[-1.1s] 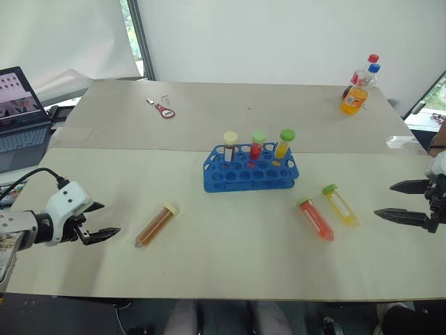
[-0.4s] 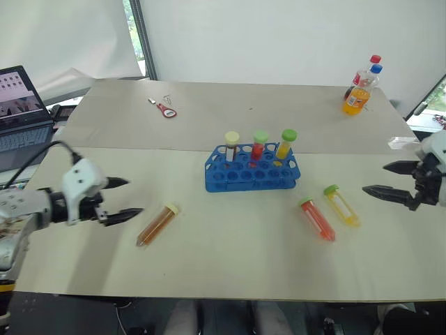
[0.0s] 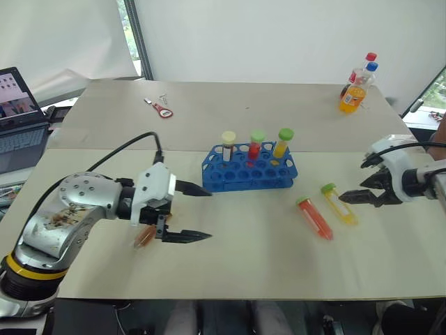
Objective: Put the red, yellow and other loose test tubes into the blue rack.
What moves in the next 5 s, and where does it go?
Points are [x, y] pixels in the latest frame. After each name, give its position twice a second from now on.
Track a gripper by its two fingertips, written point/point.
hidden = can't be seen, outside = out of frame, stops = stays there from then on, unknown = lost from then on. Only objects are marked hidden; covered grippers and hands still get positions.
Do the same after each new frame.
yellow test tube with green cap: [341, 205] [341, 204] [343, 195] [316, 164] [290, 150] [283, 153] [291, 152] [289, 165] stops
red test tube with green cap: [316, 219] [316, 219] [316, 219] [316, 219] [316, 219] [316, 219] [316, 219] [316, 219] [316, 219] [317, 217] [307, 204]
left gripper: [213, 195]/[213, 236] [230, 202]/[226, 246] [232, 204]/[230, 250] [219, 188]/[221, 231] [212, 179]/[216, 220] [216, 177]/[220, 216] [220, 171]/[228, 209] [222, 165]/[233, 201] [216, 191]/[219, 230] [218, 205]/[218, 246] [216, 207]/[216, 248]
right gripper: [360, 184]/[338, 198] [334, 195]/[328, 201] [332, 188]/[328, 192] [313, 155]/[304, 159] [294, 137]/[279, 142] [289, 141]/[274, 144] [298, 142]/[284, 142] [307, 158]/[283, 163] [325, 194]/[312, 200] [315, 202]/[306, 212] [302, 197]/[293, 203]

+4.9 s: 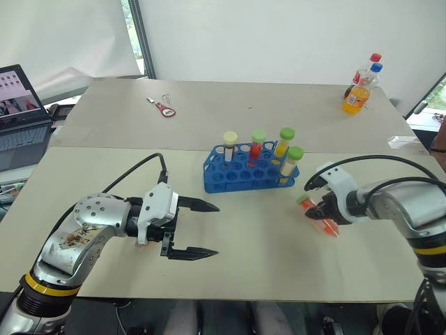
red test tube with green cap: [318, 216] [259, 159] [260, 151] [256, 154] [256, 162] [256, 167] [259, 167] [262, 167] [267, 167] stops
brown test tube with cream cap: [155, 225] [155, 225] [155, 225] [155, 225] [155, 225] [155, 225] [155, 225] [157, 222] [177, 196] [238, 151] [246, 153]
left gripper: [220, 210]/[219, 253] [199, 193]/[206, 230] [201, 185]/[208, 221] [200, 184]/[209, 220] [193, 175]/[206, 205] [176, 179]/[190, 203] [170, 202]/[180, 214] [167, 215]/[175, 221] [184, 184]/[193, 194] [240, 134]/[254, 145] [247, 137]/[260, 145]
right gripper: [311, 209]/[305, 214] [265, 149]/[248, 156] [267, 143]/[249, 144] [263, 144]/[247, 147] [275, 153]/[251, 161] [281, 170]/[256, 188] [266, 185]/[254, 214] [261, 194]/[255, 230] [274, 189]/[263, 222] [294, 184]/[274, 211] [299, 195]/[277, 221]

